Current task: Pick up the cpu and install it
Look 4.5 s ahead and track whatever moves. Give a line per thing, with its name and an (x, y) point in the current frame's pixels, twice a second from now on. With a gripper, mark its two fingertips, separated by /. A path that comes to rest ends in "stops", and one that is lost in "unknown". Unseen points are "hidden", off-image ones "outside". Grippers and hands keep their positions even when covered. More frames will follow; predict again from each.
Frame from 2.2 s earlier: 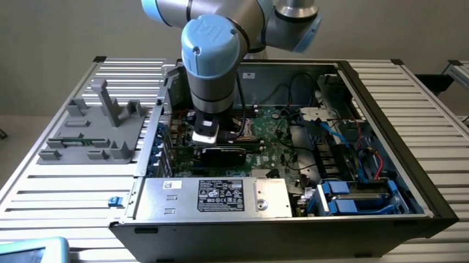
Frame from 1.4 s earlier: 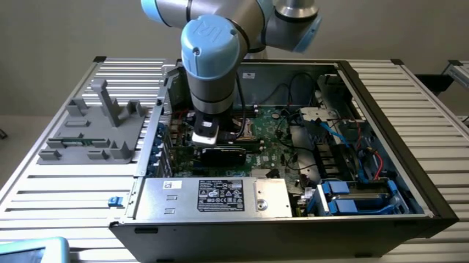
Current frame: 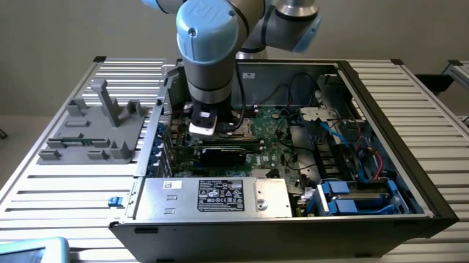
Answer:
gripper: (214, 131)/(214, 131) (219, 130)/(220, 130) (226, 127)/(226, 127) (228, 123)/(228, 123) (228, 122)/(228, 122) (228, 122)/(228, 122) (229, 121)/(230, 121) (230, 121)/(231, 121) (234, 120)/(234, 120) (240, 118)/(241, 118)

